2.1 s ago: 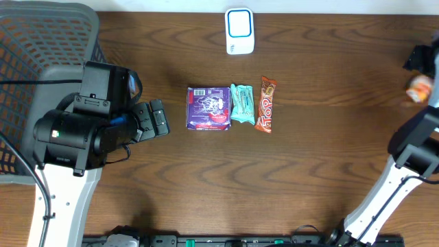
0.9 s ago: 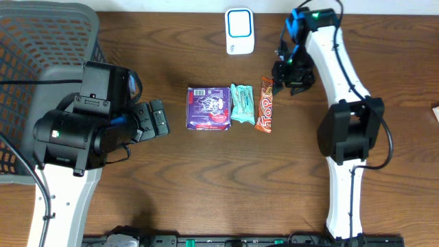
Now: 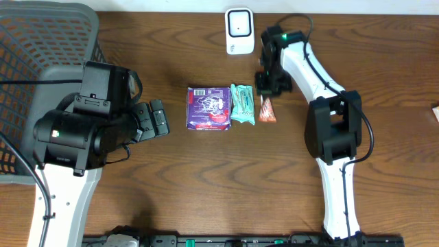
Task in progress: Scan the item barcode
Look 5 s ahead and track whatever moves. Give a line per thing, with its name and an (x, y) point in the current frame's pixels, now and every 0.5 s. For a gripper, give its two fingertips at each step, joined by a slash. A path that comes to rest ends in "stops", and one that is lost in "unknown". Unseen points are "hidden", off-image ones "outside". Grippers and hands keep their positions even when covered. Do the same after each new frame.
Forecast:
orange-red candy bar: (267, 97) (241, 24) (260, 33) (369, 47) (408, 91) (408, 91) (414, 93) (420, 93) hidden hidden (420, 93)
robot's right gripper: (265, 95)/(265, 95) (241, 21)/(241, 21) (251, 28)/(251, 28) (379, 43)/(379, 43) (432, 78)/outside (389, 76)/(394, 78) (407, 96)/(412, 99) (397, 78)/(404, 83) (274, 87)/(288, 90) (229, 110)/(258, 103) (246, 98)/(270, 99)

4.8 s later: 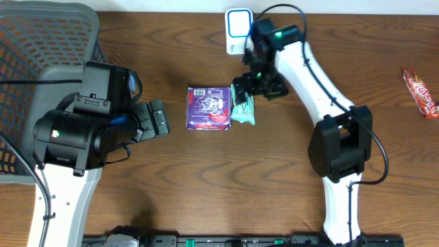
teal packet: (242, 104) (242, 104) (243, 100) (246, 90) (247, 59) (248, 28) (246, 17) (239, 20) (236, 19) (239, 18) (289, 32)
robot's right gripper: (239, 102)/(268, 98) (244, 104)/(260, 106) (241, 108)/(241, 108) (248, 91)/(248, 91) (248, 87)/(248, 87) (245, 28)/(246, 28) (245, 15)/(245, 15) (243, 23)/(243, 23) (233, 10)/(234, 10) (241, 25)/(241, 26) (286, 31)/(286, 31)

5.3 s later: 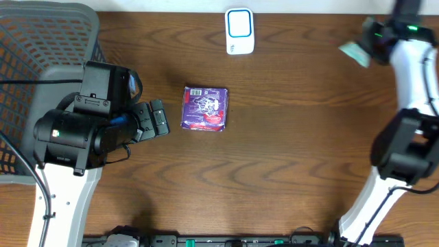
teal packet: (361, 48) (398, 82) (402, 91) stops
purple and pink square pack: (204, 108) (204, 108) (204, 108) (204, 108) (204, 108) (204, 108) (204, 108) (204, 108) (204, 108) (211, 112) (220, 105)
robot's left gripper: (122, 127)/(162, 118) (122, 127)/(162, 118) (122, 127)/(162, 118) (122, 127)/(162, 118) (123, 125)/(163, 115) (124, 118)/(163, 111) (145, 92)/(178, 86) (172, 115)/(194, 108) (179, 113)/(197, 106) (198, 119)/(199, 119) (207, 109)/(207, 108)
robot's right gripper: (376, 47)/(376, 48) (402, 74)/(422, 87) (302, 73)/(319, 85) (221, 112)/(248, 113) (254, 96)/(284, 98) stops

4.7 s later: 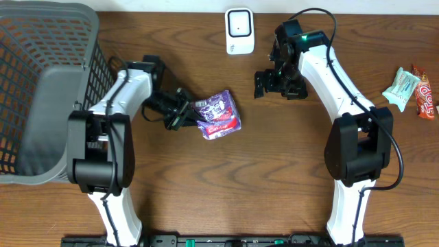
purple and pink square pack: (217, 115) (222, 98) (222, 98) (210, 103) (200, 107) (198, 109) (198, 110) (198, 110) (198, 110) (202, 114) (254, 86)
robot's left gripper: (203, 122)/(204, 121) (207, 106)/(208, 105) (208, 106)/(208, 105) (201, 109)/(201, 108) (186, 119)/(189, 116) (139, 112)/(170, 97) (123, 127)/(156, 113) stops
robot's right gripper: (256, 96)/(287, 98) (256, 96)/(287, 98) (256, 96)/(287, 98) (256, 96)/(287, 98) (256, 96)/(287, 98) (256, 96)/(287, 98) (251, 86)/(281, 91) (217, 103)/(245, 99) (210, 97)/(226, 96) (211, 112)/(211, 112) (265, 80)/(265, 80)

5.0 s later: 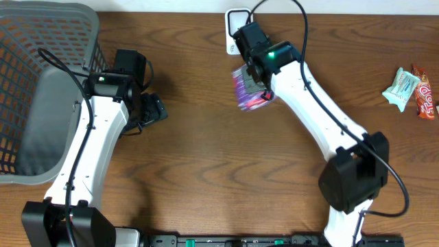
purple and pink square pack: (254, 86) (256, 87) (243, 99) (231, 106) (231, 107) (219, 54) (239, 15) (290, 23) (364, 60) (415, 89) (416, 91)
robot's right gripper: (265, 80)/(265, 80) (275, 90)/(275, 90) (217, 103)/(233, 95) (246, 77)/(270, 76) (240, 108)/(247, 109) (231, 56)/(231, 56) (248, 20)/(248, 20) (291, 31)/(292, 32) (421, 63)/(422, 64) (433, 72)/outside (390, 69)/(423, 91)

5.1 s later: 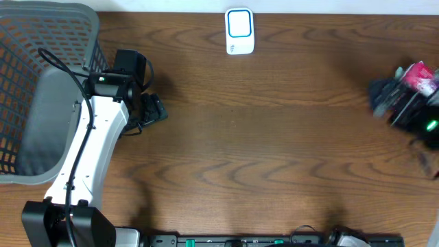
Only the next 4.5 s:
robot's right gripper: (365, 85)/(400, 101) (304, 146)/(329, 159) (300, 157)/(327, 167) (299, 153)/(331, 150) (295, 153)/(328, 140) (301, 146)/(338, 133) (311, 141)/(348, 135) (317, 141)/(355, 139) stops

